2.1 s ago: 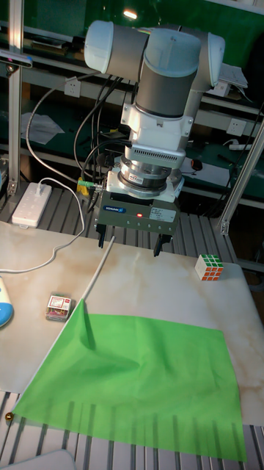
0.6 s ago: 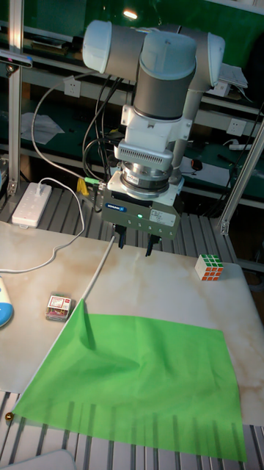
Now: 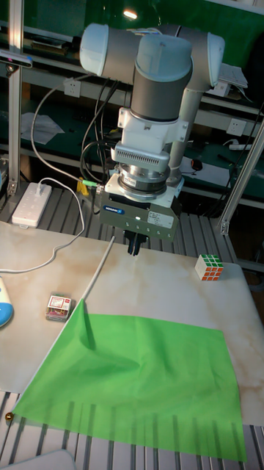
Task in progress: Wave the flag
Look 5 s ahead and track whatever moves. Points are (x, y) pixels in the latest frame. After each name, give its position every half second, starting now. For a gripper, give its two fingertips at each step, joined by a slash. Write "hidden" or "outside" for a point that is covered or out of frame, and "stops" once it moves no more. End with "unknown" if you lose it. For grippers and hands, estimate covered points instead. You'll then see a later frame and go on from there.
gripper: (130, 254)/(135, 255) (131, 254)/(137, 256) (130, 252)/(136, 254) (129, 250)/(135, 252) (127, 249)/(133, 250) (126, 250)/(131, 252) (123, 252)/(131, 254) (117, 252)/(132, 256) (111, 251)/(133, 257) (106, 258)/(128, 264) (103, 263)/(124, 269)

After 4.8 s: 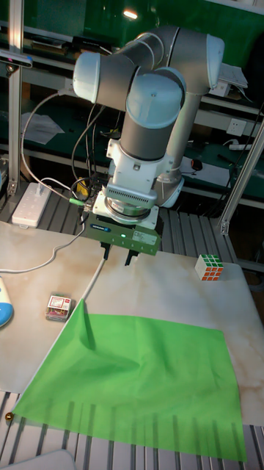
gripper: (106, 259)/(127, 265) (100, 269)/(121, 275) (96, 273)/(118, 278) (94, 272)/(119, 277) (92, 271)/(120, 276) (91, 269)/(120, 275) (90, 266)/(119, 272) (90, 263)/(118, 270) (89, 266)/(116, 272) (87, 269)/(115, 275) (86, 272)/(113, 278)

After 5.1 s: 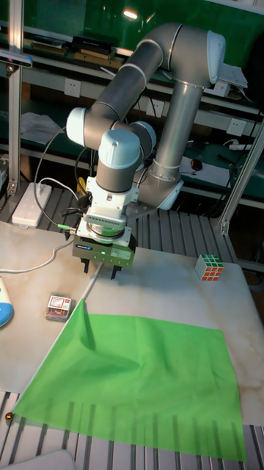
gripper: (86, 273)/(113, 279) (84, 276)/(111, 282) (83, 280)/(109, 285) (82, 280)/(108, 287) (82, 280)/(106, 288) (81, 280)/(104, 289) (80, 278)/(101, 287) (80, 280)/(97, 287) (83, 283)/(94, 288) (86, 286)/(91, 288) (86, 287)/(91, 289)

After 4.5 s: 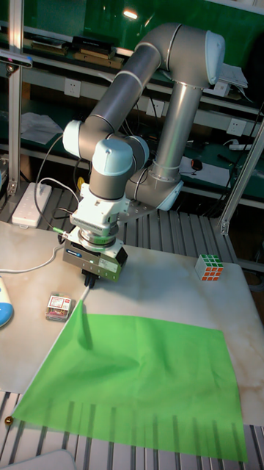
green flag on white pole: (135, 380) (135, 381) (135, 381) (134, 381) (133, 381) (133, 381) (134, 381) (136, 379) (138, 379) (142, 381) (146, 383)
gripper: (86, 286)/(91, 288) (86, 287)/(91, 289) (86, 288)/(91, 289) (85, 284)/(90, 285) (84, 278)/(89, 280) (83, 274)/(88, 276) (86, 267)/(91, 270) (90, 259)/(96, 261) (97, 254)/(103, 256) (105, 256)/(111, 258) (113, 258)/(119, 260)

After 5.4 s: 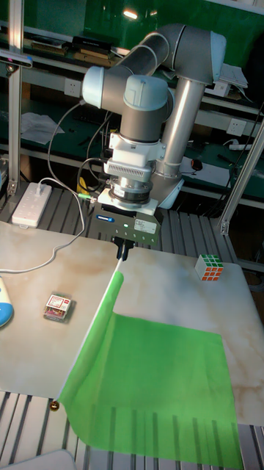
green flag on white pole: (148, 384) (148, 386) (148, 388) (148, 389) (148, 390) (148, 389) (147, 387) (146, 385) (142, 377) (139, 371) (135, 364)
gripper: (118, 259)/(124, 261) (121, 263)/(127, 265) (120, 263)/(126, 264) (119, 261)/(125, 263) (117, 260)/(123, 261) (117, 258)/(123, 260) (116, 257)/(122, 259) (116, 253)/(122, 254) (117, 236)/(123, 238) (119, 225)/(126, 226) (124, 211)/(130, 213)

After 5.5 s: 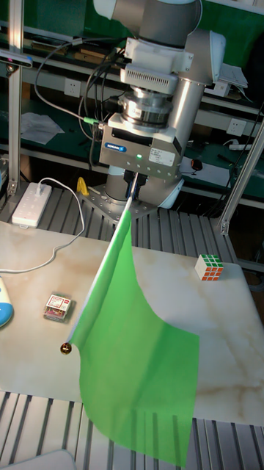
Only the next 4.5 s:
green flag on white pole: (132, 357) (132, 361) (133, 365) (129, 359) (124, 353) (116, 334) (107, 311) (111, 306) (121, 295) (132, 278)
gripper: (128, 198)/(135, 199) (129, 200)/(137, 202) (131, 203)/(138, 204) (129, 196)/(136, 198) (126, 190)/(134, 191) (132, 170)/(139, 172) (140, 147)/(147, 149) (160, 142)/(168, 144) (171, 142)/(179, 144) (174, 143)/(181, 145)

